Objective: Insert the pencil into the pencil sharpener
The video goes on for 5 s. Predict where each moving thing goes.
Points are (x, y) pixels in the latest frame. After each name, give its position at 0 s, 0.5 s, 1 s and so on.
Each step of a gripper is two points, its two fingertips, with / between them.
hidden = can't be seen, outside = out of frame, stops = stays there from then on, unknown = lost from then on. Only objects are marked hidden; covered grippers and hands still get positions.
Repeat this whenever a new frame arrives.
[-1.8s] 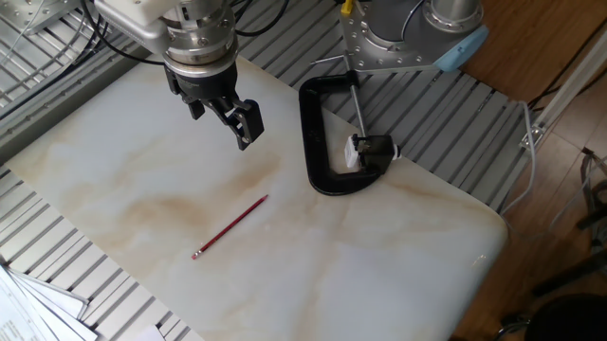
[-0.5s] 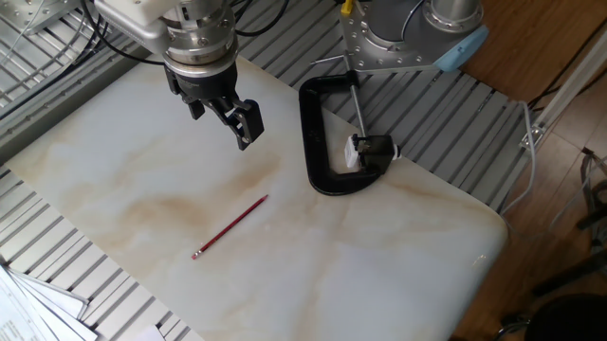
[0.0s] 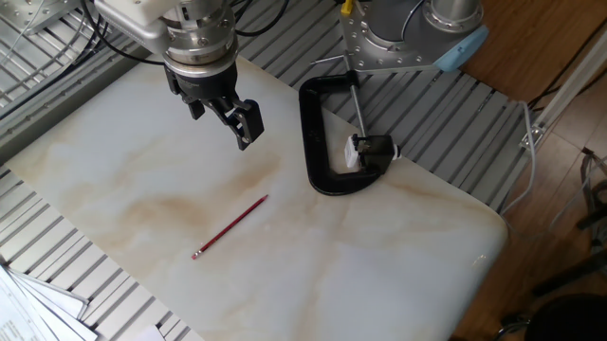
gripper: (244, 142)/(202, 115) (244, 142)/(202, 115) (243, 142)/(203, 115) (241, 151)/(225, 142) (252, 174)/(236, 165) (245, 190)/(228, 179) (241, 198)/(225, 187) (235, 205)/(221, 194) (233, 210)/(219, 199) (233, 219)/(220, 207) (236, 219)/(223, 207)

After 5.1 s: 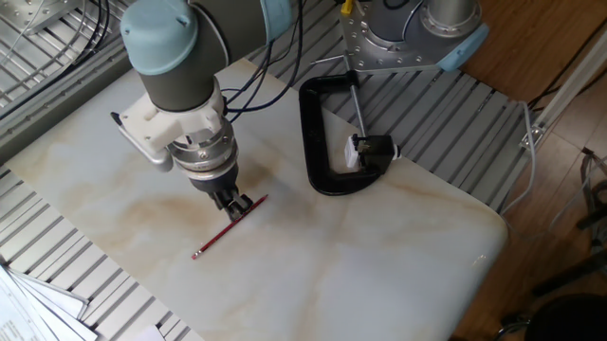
red pencil: (230, 226) (230, 226) (230, 226) (230, 226) (226, 221) (219, 202) (219, 188) (237, 161) (260, 163) (275, 162) (279, 164)
gripper: (237, 220)/(224, 208) (235, 235)/(222, 224) (232, 239)/(219, 227) (232, 241)/(222, 232) (223, 230)/(222, 230) (215, 209)/(214, 209) (218, 188)/(218, 188) (232, 165)/(232, 164) (258, 164)/(258, 163) (268, 165)/(267, 165) (272, 170)/(272, 169)

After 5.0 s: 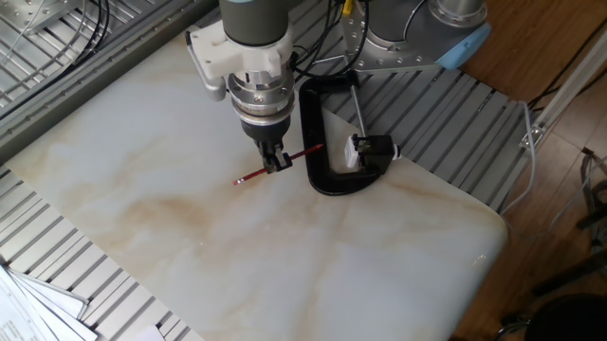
red pencil: (279, 164) (284, 164) (275, 160) (277, 165) (279, 169) (286, 174) (289, 174) (286, 166) stops
gripper: (272, 169)/(272, 169) (276, 169)/(276, 169) (269, 166)/(269, 165) (269, 170)/(269, 169) (272, 175)/(272, 174) (279, 180)/(279, 179) (283, 178)/(283, 177) (280, 170)/(280, 170) (277, 166)/(277, 166) (281, 171)/(280, 170) (283, 175)/(283, 174)

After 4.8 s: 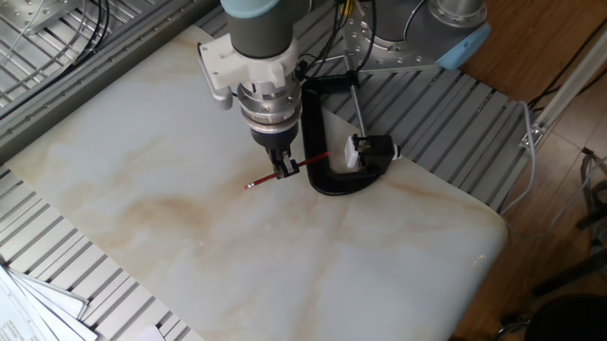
red pencil: (288, 170) (292, 169) (295, 169) (298, 168) (301, 168) (302, 168) (303, 168) (302, 168) (301, 168) (299, 169) (296, 169)
gripper: (282, 174)/(281, 173) (285, 175)/(285, 175) (289, 172)/(288, 171) stops

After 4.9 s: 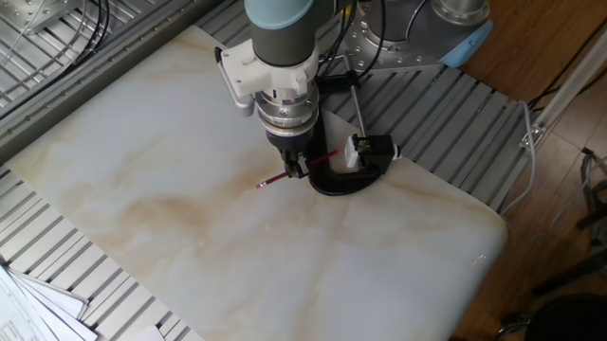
red pencil: (298, 169) (289, 170) (280, 170) (271, 171) (261, 170) (251, 168) (240, 167) (233, 167) (248, 165) (259, 159) (270, 157)
gripper: (294, 171)/(293, 171) (290, 169)/(290, 169) (278, 171)/(277, 170) (271, 176)/(271, 176) (262, 173)/(262, 173) (252, 172)/(251, 172) (246, 172)/(245, 172) (242, 173)/(241, 173) (252, 169)/(251, 170) (258, 160)/(258, 160) (269, 162)/(268, 161)

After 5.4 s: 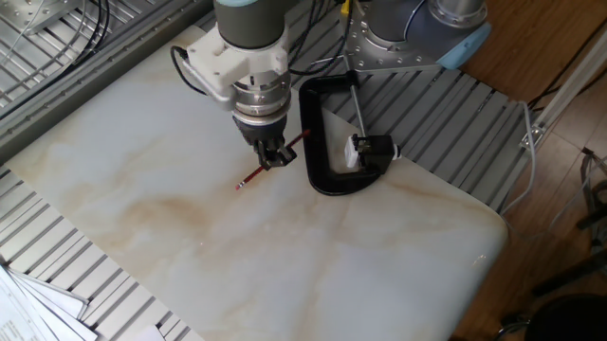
red pencil: (273, 159) (281, 164) (285, 167) (282, 167) (286, 173) (279, 172) (276, 171) (274, 171) (276, 171) (270, 166) (268, 160)
gripper: (269, 164)/(269, 164) (278, 169)/(277, 169) (278, 171)/(278, 170) (277, 171)/(276, 171) (280, 178)/(280, 177) (273, 176)/(272, 175) (269, 175)/(269, 174) (267, 176)/(266, 175) (268, 174)/(268, 174) (262, 171)/(262, 171) (262, 164)/(261, 163)

